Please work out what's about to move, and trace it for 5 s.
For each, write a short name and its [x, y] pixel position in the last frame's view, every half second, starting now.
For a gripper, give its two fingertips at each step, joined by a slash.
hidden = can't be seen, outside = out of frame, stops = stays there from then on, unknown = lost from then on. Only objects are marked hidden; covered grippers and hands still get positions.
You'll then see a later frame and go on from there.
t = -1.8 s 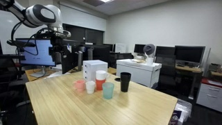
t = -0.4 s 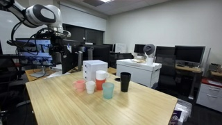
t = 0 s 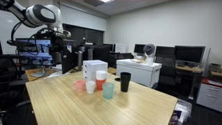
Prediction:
gripper: [64, 61]/[55, 62] [73, 59]/[65, 59] [83, 60]/[77, 60] [91, 60]/[87, 60] [99, 61]/[97, 61] [99, 76]/[98, 74] [103, 84]/[103, 81] [108, 85]/[106, 82] [110, 80]/[108, 78] [110, 84]/[110, 82] [110, 90]/[110, 87]

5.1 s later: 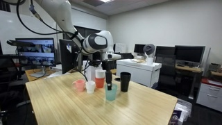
translucent teal cup: [111, 92] [111, 93] [111, 94] [109, 86] [112, 68] [120, 65] [126, 65] [129, 65] [127, 65] [125, 63] [124, 66]
gripper: [110, 90]/[111, 87] [109, 92]/[111, 89] [109, 94]/[111, 91] [107, 87]/[109, 85] [110, 67]/[111, 67] [119, 63]/[119, 63] [127, 64]/[127, 64] [129, 66]/[128, 66] [128, 66]/[127, 66] [126, 63]/[125, 63] [124, 65]/[124, 65]

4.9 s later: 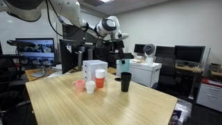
translucent teal cup: [125, 66] [124, 68] [125, 67] [125, 67] [124, 68] [125, 68] [126, 68] [126, 70] [126, 72] [125, 73] [125, 74]
gripper: [124, 65]/[124, 65] [124, 67]/[124, 67] [125, 66]/[125, 66] [124, 66]/[124, 66] [124, 67]/[124, 67] [124, 66]/[124, 67] [126, 67]/[126, 68] [126, 69]/[126, 70] [125, 70]/[125, 71] [125, 73]/[125, 72] [124, 73]/[124, 72]

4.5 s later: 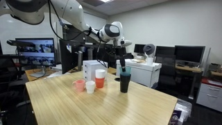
gripper: [124, 73]/[125, 72] [124, 73]/[124, 72] [123, 73]/[123, 72] [122, 72]/[122, 71] [120, 65]/[121, 64] [111, 63]/[111, 63] [105, 64]/[104, 64] [102, 61]/[101, 61] [101, 66]/[101, 66] [102, 71]/[102, 71] [103, 75]/[103, 75]

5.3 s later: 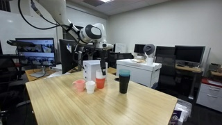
red cup: [101, 83] [102, 83] [104, 84] [107, 83] [109, 83] stops
white plastic mug: [101, 75] [103, 75] [104, 76] [109, 77] [111, 78] [112, 78] stops
gripper: [104, 75]/[104, 74] [105, 76]/[105, 76] [105, 75]/[105, 75] [105, 68]/[105, 68] [105, 68]/[104, 68] [104, 68]/[104, 68] [106, 68]/[105, 69] [110, 68]/[109, 69] [113, 69]/[112, 69] [116, 69]/[115, 68] [115, 73]/[114, 72]

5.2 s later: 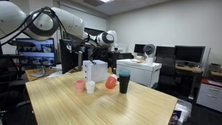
white plastic mug: [113, 78] [113, 78] [113, 79] [113, 79] [112, 80] [112, 79] [113, 76] [114, 72] [112, 73] stops
gripper: [115, 73]/[114, 72] [115, 73]/[113, 73] [115, 76]/[114, 75] [115, 76]/[114, 76] [114, 77]/[113, 77] [114, 76]/[114, 76] [115, 74]/[115, 74] [117, 67]/[117, 67] [117, 64]/[117, 64] stops

